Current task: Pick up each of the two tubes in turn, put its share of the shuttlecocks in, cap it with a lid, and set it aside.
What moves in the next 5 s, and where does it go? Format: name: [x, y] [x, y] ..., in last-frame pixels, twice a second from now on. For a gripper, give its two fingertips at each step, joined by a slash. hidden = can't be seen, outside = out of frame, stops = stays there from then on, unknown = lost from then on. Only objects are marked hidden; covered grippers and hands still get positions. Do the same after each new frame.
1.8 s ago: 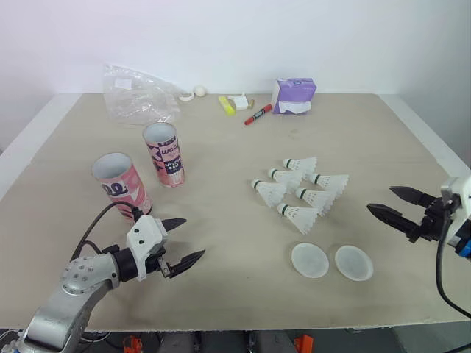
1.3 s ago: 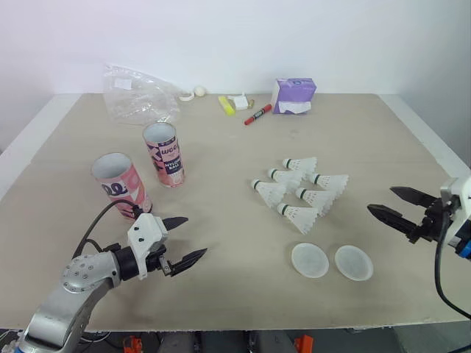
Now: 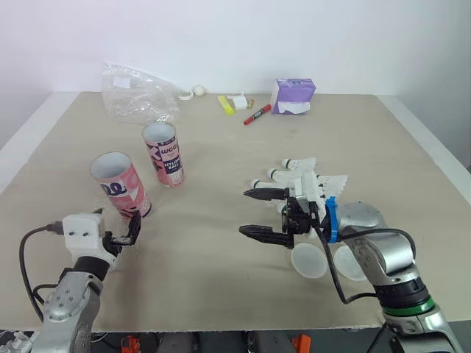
pink tube with large lettering: [121, 186] [121, 184] [121, 182] [126, 180] [124, 176] [128, 179] [162, 191] [211, 214] [225, 223] [232, 222] [234, 221]
left gripper: [102, 208]/[138, 210] [111, 200]/[146, 203] [120, 191]/[155, 196] [124, 190]/[158, 197] [123, 185]/[153, 193] [126, 188]/[155, 198] [156, 199]/[175, 218] [199, 217]/[203, 242] [209, 222]/[208, 247] [214, 221]/[212, 245] [215, 221]/[214, 245]
right gripper: [243, 193]/[238, 229] [243, 192]/[238, 227] [244, 190]/[237, 225] [242, 190]/[235, 226] [242, 191]/[235, 227] [246, 195]/[239, 231] [254, 205]/[248, 244] [266, 217]/[259, 257] [275, 219]/[264, 258] [311, 212]/[290, 239] [326, 216]/[298, 231]

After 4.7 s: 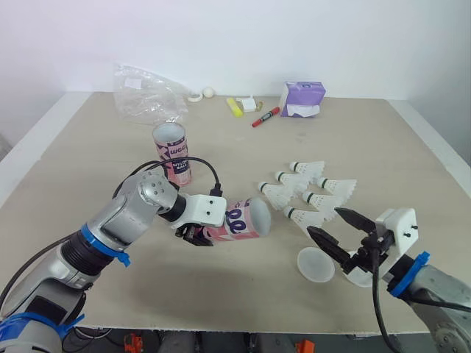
white shuttlecock: [305, 219] [305, 219] [305, 220] [306, 220] [308, 218] [312, 210] [287, 214] hidden hidden hidden hidden
white shuttlecock: [276, 194] [276, 194] [277, 194] [277, 194] [278, 194] [281, 195] [285, 197] stops
white shuttlecock: [324, 203] [324, 203] [325, 203] [325, 203] [326, 203] [328, 204] [333, 207] stops
translucent white lid: [316, 265] [316, 265] [316, 265] [317, 265] [318, 265] [320, 267] [324, 269] stops
right gripper: [334, 208]/[307, 227] [321, 221]/[292, 234] [317, 219]/[286, 224] [316, 219]/[286, 220] [304, 217]/[297, 218] [310, 213]/[303, 215] [301, 220]/[281, 226] [305, 208]/[280, 218] [307, 196]/[281, 208] [294, 203]/[273, 206] [288, 198]/[270, 196]

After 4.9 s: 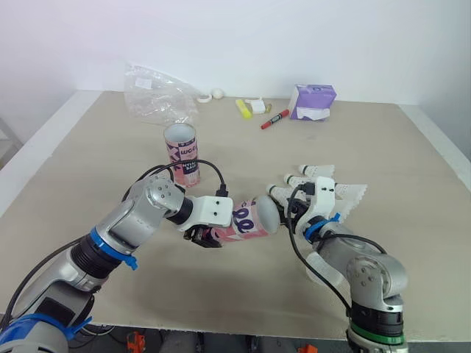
white shuttlecock: [285, 197] [291, 193] [297, 189] [303, 185] [287, 211] [268, 217] [261, 218] stops
white shuttlecock: [333, 207] [334, 207] [335, 207] [336, 207] [336, 207] [338, 209] [337, 208] [337, 208] [338, 208] [334, 201] [330, 195]
right gripper: [287, 198]/[268, 196] [291, 198]/[277, 197] [296, 197]/[287, 199] [300, 197]/[297, 200] [301, 218]/[285, 228] [323, 189]/[299, 217] [364, 200]/[333, 210] [356, 214]/[327, 219] [347, 213]/[316, 213] [336, 209]/[317, 210] [325, 205]/[318, 207]

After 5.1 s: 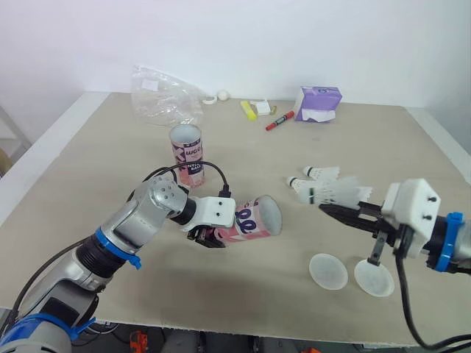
white shuttlecock: [330, 193] [281, 214] [266, 216] [264, 216] hidden hidden [266, 218] [268, 214] hidden hidden hidden
translucent white lid: [328, 271] [330, 272] [330, 272] [330, 272] [326, 269] [325, 269] [334, 276] [338, 277] [339, 279] [329, 273] [319, 268]
left gripper: [226, 221]/[226, 247] [227, 221]/[227, 246] [227, 221]/[227, 246] [228, 221]/[228, 246] [225, 219]/[225, 245] [224, 220]/[224, 246] [231, 222]/[231, 248] [233, 221]/[235, 246] [235, 221]/[236, 246] [228, 219]/[229, 245] [222, 218]/[222, 243]
right gripper: [323, 204]/[319, 207] [297, 210]/[277, 229] [304, 171]/[291, 213] [258, 208]/[258, 214] [233, 211]/[233, 216] [230, 210]/[230, 215] [298, 184]/[298, 188] [285, 198]/[285, 203] [249, 209]/[249, 214] [235, 209]/[235, 214] [228, 209]/[228, 214]

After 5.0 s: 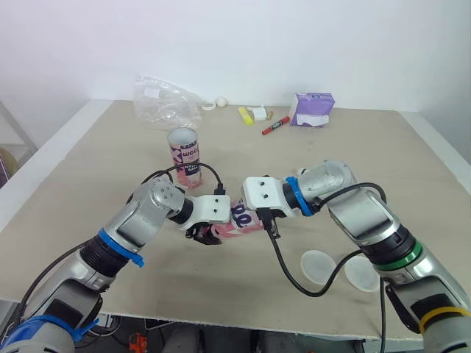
pink tube with large lettering: [240, 215] [254, 213] [254, 207] [267, 217] [270, 225] [270, 226] [269, 225] stops
white shuttlecock: hidden [268, 207] [267, 201] [274, 206] [274, 215] [274, 215] [273, 214] [273, 212] [274, 210] hidden hidden
translucent white lid: [319, 268] [338, 282] [341, 283] [339, 281] [339, 280] [337, 278] [335, 276] [325, 246] [308, 189] [297, 194] [286, 199]
left gripper: [222, 218]/[222, 243] [235, 215]/[238, 241] [238, 211]/[244, 235] [261, 226]/[269, 252] [267, 232]/[276, 258] [268, 233]/[276, 258] [267, 233]/[276, 258] [267, 231]/[275, 256] stops
right gripper: [228, 209]/[228, 214] [258, 200]/[258, 206] [303, 190]/[303, 195] [339, 231]/[338, 235] [348, 240]/[343, 266] [339, 244]/[333, 277] [332, 252]/[329, 269] [322, 226]/[321, 231] [306, 163]/[305, 168] [293, 170]/[292, 176] [279, 178]/[279, 183]

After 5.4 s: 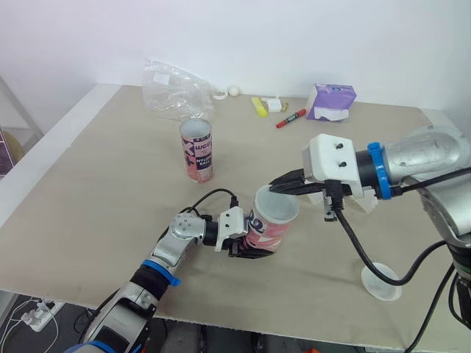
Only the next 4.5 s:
right gripper: [269, 184]/[269, 189] [270, 185]/[270, 190] [271, 186]/[272, 192] [271, 179]/[273, 196] [271, 188]/[271, 197] [264, 199]/[264, 205] [259, 202]/[259, 208] [258, 197]/[258, 202] [262, 192]/[262, 196] [300, 188]/[300, 192]

